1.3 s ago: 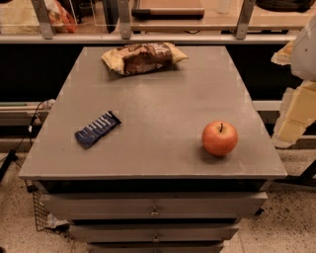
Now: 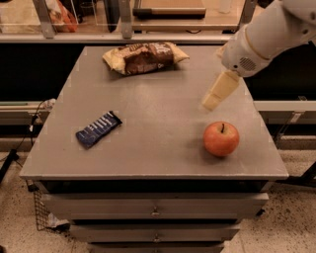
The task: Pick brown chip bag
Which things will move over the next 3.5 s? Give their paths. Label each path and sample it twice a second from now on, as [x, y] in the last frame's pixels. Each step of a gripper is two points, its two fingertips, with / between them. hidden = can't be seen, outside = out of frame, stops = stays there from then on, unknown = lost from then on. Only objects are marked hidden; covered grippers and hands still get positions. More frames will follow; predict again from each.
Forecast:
brown chip bag: [144, 58] [144, 58] [144, 58] [144, 58] [144, 57] [144, 54] [148, 51] [156, 48]
robot gripper: [204, 109]/[217, 52] [178, 93]/[194, 43] [151, 78]/[171, 35] [144, 72]/[165, 32] [144, 66]/[162, 35] [150, 60]/[162, 40] [158, 50]/[163, 42] [166, 43]/[171, 34]

